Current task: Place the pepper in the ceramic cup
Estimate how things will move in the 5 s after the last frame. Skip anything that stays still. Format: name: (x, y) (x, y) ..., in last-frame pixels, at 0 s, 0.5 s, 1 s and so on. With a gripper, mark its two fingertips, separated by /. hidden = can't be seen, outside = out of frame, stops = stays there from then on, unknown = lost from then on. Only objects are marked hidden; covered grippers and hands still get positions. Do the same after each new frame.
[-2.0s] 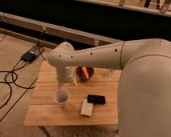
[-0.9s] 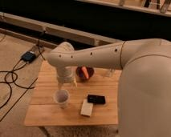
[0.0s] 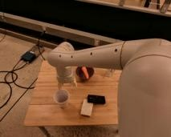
robot's right gripper: (61, 90)/(77, 88) (61, 90)/(77, 88) (67, 86)/(83, 84) (73, 81)/(87, 78) (80, 77)/(92, 73) (81, 74)/(92, 70) (80, 74)/(91, 70) (80, 74)/(91, 70) (80, 74)/(92, 71) (80, 75)/(91, 71) (83, 74)/(87, 72)

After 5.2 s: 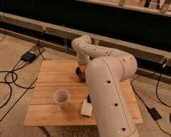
orange pepper: (84, 71) (80, 74) (75, 77) (70, 82) (66, 89) (64, 94) (65, 95) (65, 96) (65, 95) (64, 94) (66, 90)
robot's right gripper: (84, 72)/(85, 71) (81, 71)/(81, 70) (75, 74)/(76, 73) (67, 78)/(68, 78) (62, 84)/(64, 84) (59, 87)/(60, 87) (59, 89)/(60, 88) (60, 90)/(61, 89) (59, 88)/(60, 88) (59, 89)/(60, 88) (61, 86)/(62, 85)

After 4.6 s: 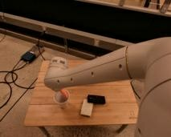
orange pepper: (64, 93) (67, 89) (68, 85) (68, 87) (69, 89) (71, 92) (72, 93) (72, 94) (71, 95) hidden hidden
robot's right gripper: (59, 88)/(60, 87) (62, 86)/(62, 85) (63, 85)/(63, 83) (64, 85)/(64, 84) (64, 90)/(64, 88) (67, 94)/(67, 92) (70, 96)/(70, 95) (70, 96)/(70, 94) (68, 96)/(68, 95) (66, 96)/(66, 95) (67, 102)/(64, 92)

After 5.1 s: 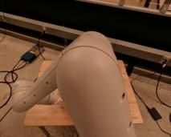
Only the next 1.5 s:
robot's right gripper: (68, 104)/(63, 91) (68, 106)/(60, 88) (67, 106)/(60, 88) (68, 104)/(61, 86)

